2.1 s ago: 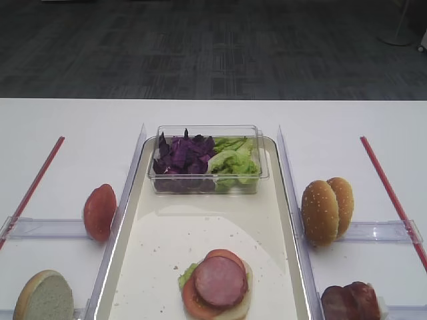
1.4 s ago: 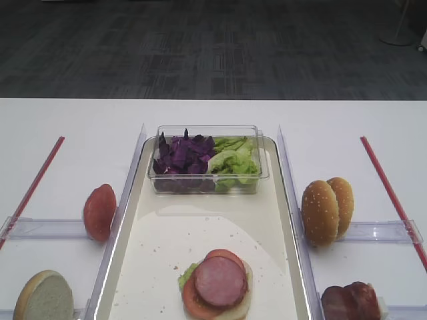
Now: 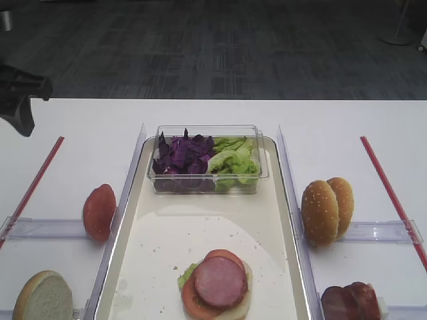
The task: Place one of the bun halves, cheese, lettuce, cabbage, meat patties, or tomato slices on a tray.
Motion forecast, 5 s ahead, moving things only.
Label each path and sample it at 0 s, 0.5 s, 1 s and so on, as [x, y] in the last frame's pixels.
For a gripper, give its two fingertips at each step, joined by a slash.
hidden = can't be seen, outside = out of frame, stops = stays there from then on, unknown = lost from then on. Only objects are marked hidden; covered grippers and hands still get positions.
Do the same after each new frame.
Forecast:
robot's left gripper: outside/[22, 129] [38, 110]/[63, 111] [79, 106]/[100, 107] [141, 119]/[161, 121] [170, 139]/[189, 143] [170, 154]/[189, 158] [175, 161]/[191, 164] [177, 162]/[189, 164] [180, 159]/[188, 161] [182, 157]/[188, 158] [182, 152]/[188, 153]

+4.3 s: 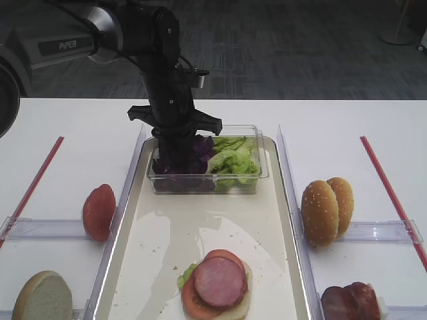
purple cabbage pieces: hidden hidden [181, 139] [180, 129] [171, 138] [174, 174] [196, 212] [188, 253] [189, 270] [203, 277] [209, 284]
robot's left gripper: [181, 157]/[189, 158] [182, 157]/[188, 158] [182, 141]/[189, 142] [181, 123]/[187, 125] [172, 133]/[179, 135] [174, 169]/[181, 173] [203, 210]/[210, 217] [186, 252]/[193, 260] [192, 267]/[198, 276] [205, 284]/[211, 293] [210, 286]/[216, 295]

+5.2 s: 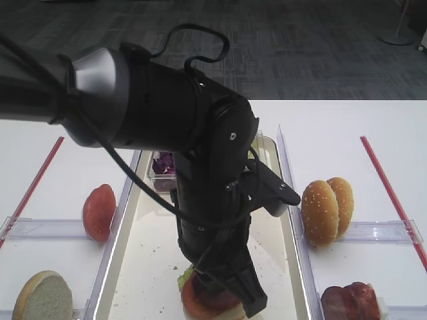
purple cabbage pieces: [210, 286] [212, 286] [212, 286] [213, 284] [214, 283] [216, 280] stops
robot's left gripper: [212, 286]/[217, 294] [213, 285]/[219, 293] [214, 283]/[221, 293] [212, 281]/[223, 296] [209, 276]/[219, 291] [210, 268]/[220, 284] [208, 269]/[219, 285] [211, 274]/[222, 290] [219, 268]/[230, 283] stops

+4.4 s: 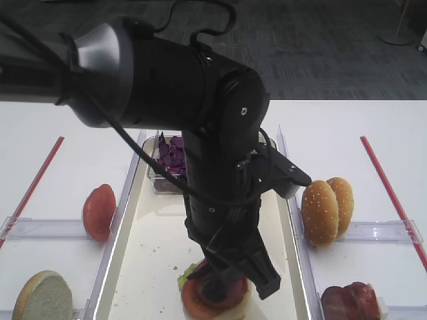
robot's left gripper: [219, 269]/[231, 284] [220, 267]/[232, 282] [224, 261]/[236, 276] [229, 246]/[241, 261] [209, 226]/[222, 237] [157, 172]/[170, 179] [77, 136]/[96, 140] [21, 127]/[50, 130] outside/[21, 159] outside outside

